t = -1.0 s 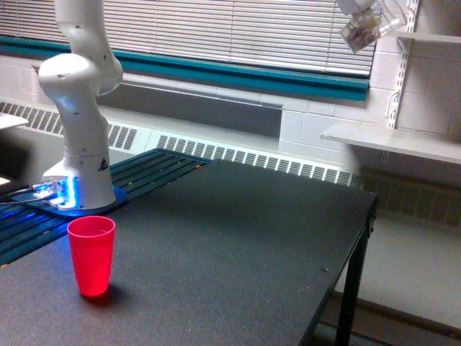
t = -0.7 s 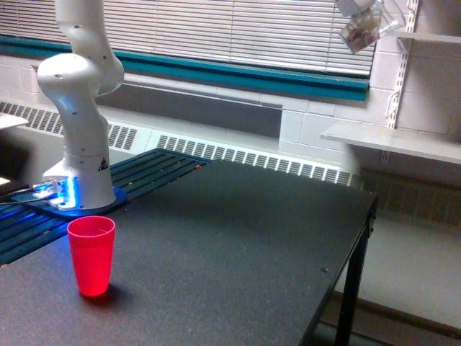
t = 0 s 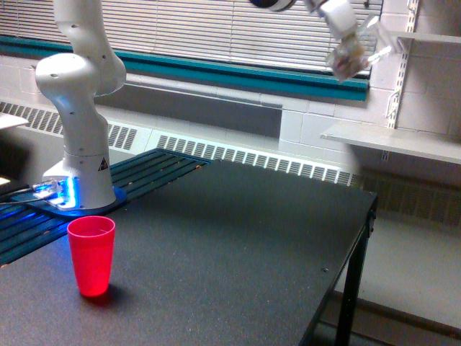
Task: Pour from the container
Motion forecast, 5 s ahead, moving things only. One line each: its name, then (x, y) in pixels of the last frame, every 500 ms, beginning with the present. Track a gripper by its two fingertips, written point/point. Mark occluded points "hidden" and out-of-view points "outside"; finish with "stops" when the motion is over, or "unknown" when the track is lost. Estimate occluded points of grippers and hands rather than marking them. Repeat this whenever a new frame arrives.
clear plastic cup: (362, 49) (307, 105) (240, 137) (173, 163) (119, 182) (83, 190) (67, 191) (58, 193) (49, 195) (52, 196) (56, 196)
small pinkish pieces: (347, 66) (291, 122) (223, 154) (151, 177) (101, 193) (64, 200) (47, 202) (38, 202) (29, 203) (32, 203) (36, 202)
gripper: (358, 52)/(357, 52) (304, 107)/(305, 107) (236, 141)/(238, 141) (167, 164)/(170, 164) (109, 191)/(112, 191) (75, 189)/(79, 189) (56, 196)/(59, 196) (37, 195)/(41, 195) (38, 196)/(41, 196) (44, 198)/(47, 198) (49, 196)/(52, 196)

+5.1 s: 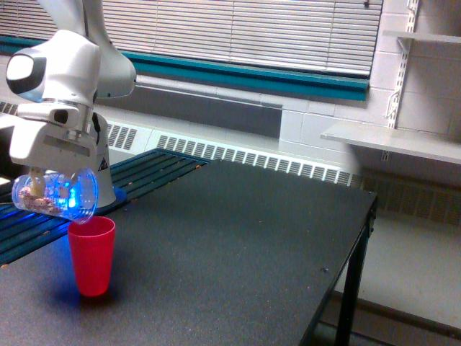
clear plastic cup: (57, 195) (52, 195) (47, 194) (43, 195) (48, 199) (53, 198) (55, 197) (56, 197) (55, 199) (63, 196) (64, 194)
small pinkish pieces: (37, 201) (33, 201) (30, 200) (27, 202) (41, 207) (50, 209) (53, 209) (55, 210) (58, 213) (69, 210) hidden
gripper: (51, 194)/(54, 195) (55, 192)/(58, 193) (46, 191)/(48, 192) (39, 194)/(41, 194) (43, 197)/(45, 198) (54, 196)/(55, 197) (55, 195)/(57, 196) (50, 192)/(52, 193) (52, 196)/(54, 197) (62, 195)/(63, 196) (64, 196)/(66, 197)

